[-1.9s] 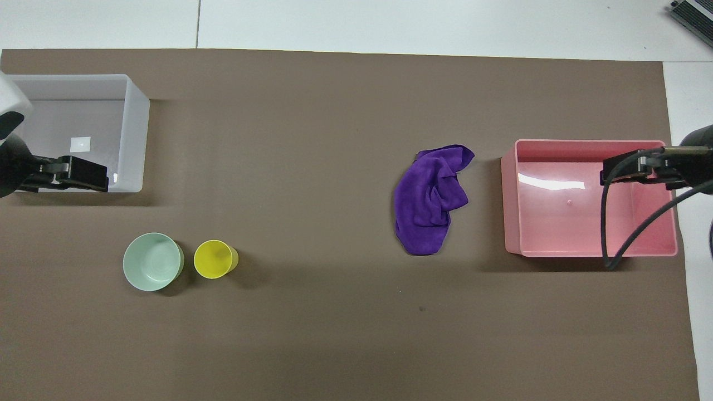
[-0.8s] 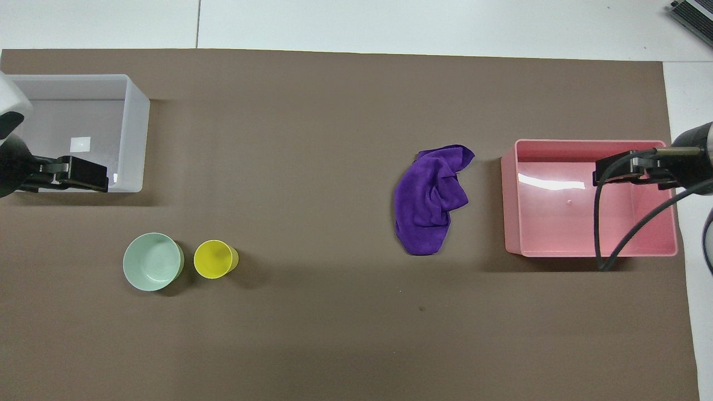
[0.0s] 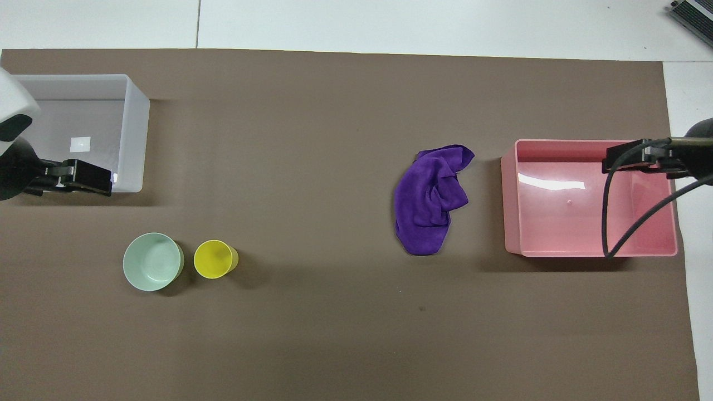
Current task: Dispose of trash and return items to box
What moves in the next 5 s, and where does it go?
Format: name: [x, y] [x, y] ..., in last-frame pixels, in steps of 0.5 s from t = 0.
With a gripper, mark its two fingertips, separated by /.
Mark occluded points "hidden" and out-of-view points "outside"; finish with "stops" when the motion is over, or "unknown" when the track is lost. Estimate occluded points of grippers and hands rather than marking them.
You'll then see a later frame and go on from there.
mint green bowl: [153, 262] [153, 262] [153, 262] [153, 262] [154, 272] [150, 272] [62, 199] [49, 144] [74, 147] stops
purple cloth: [430, 198] [430, 198] [430, 198] [430, 198] [430, 199] [431, 199] [497, 185] [556, 194] [564, 203] [568, 207] [570, 210]
robot's left gripper: [105, 188]/[41, 188] [101, 211]/[41, 211] [113, 240]/[67, 241] [141, 263]/[102, 265] [139, 273]/[131, 273] [109, 266]/[108, 266] [2, 193]/[0, 194] [26, 154]/[25, 154] [53, 158]/[50, 158] [58, 132]/[23, 139] [112, 173]/[65, 176]
robot's right gripper: [669, 172]/[608, 167] [631, 143]/[577, 134] [521, 136]/[478, 126] [461, 160]/[424, 153] [452, 175]/[423, 174] [455, 168]/[450, 168] [540, 156]/[534, 154] [601, 167]/[596, 164] [611, 183]/[606, 181] [621, 189]/[608, 184] [650, 184]/[601, 168]

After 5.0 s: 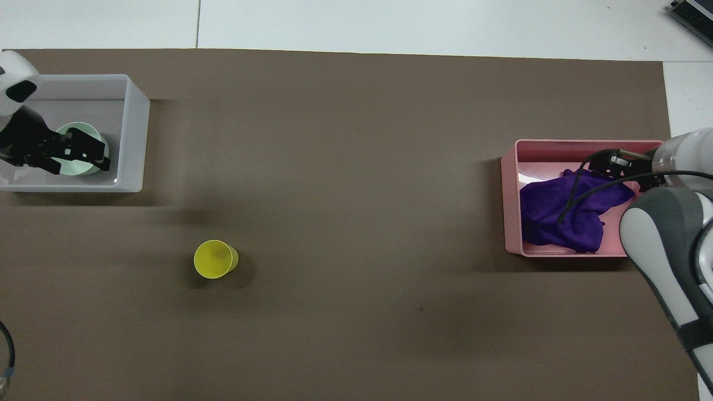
yellow cup: [215, 258] [215, 258] [213, 257] [211, 248] [192, 232] [126, 198] [130, 197] [104, 192] [79, 185] [35, 170] [29, 153]
robot's left gripper: [116, 178]/[69, 181] [196, 251]/[156, 249] [202, 256]/[188, 256] [195, 245]/[193, 246] [193, 244]/[191, 244] [106, 203]/[104, 203] [110, 201]/[108, 201] [74, 195]/[72, 196] [53, 191]/[51, 192] outside [13, 155]/[11, 156]
robot's right gripper: [652, 183]/[602, 167] [667, 180]/[606, 166] [644, 178]/[581, 167] [645, 178]/[582, 168] [650, 177]/[587, 167] [654, 177]/[590, 166] stops

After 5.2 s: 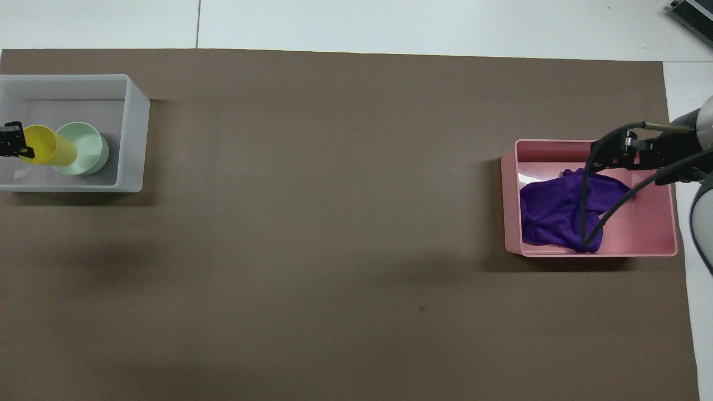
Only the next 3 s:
robot's left gripper: [30, 154]/[28, 154] [46, 147]/[34, 150] [31, 126]/outside [81, 143]/[27, 154] [97, 179]/[34, 187] [99, 194]/[37, 201] unknown

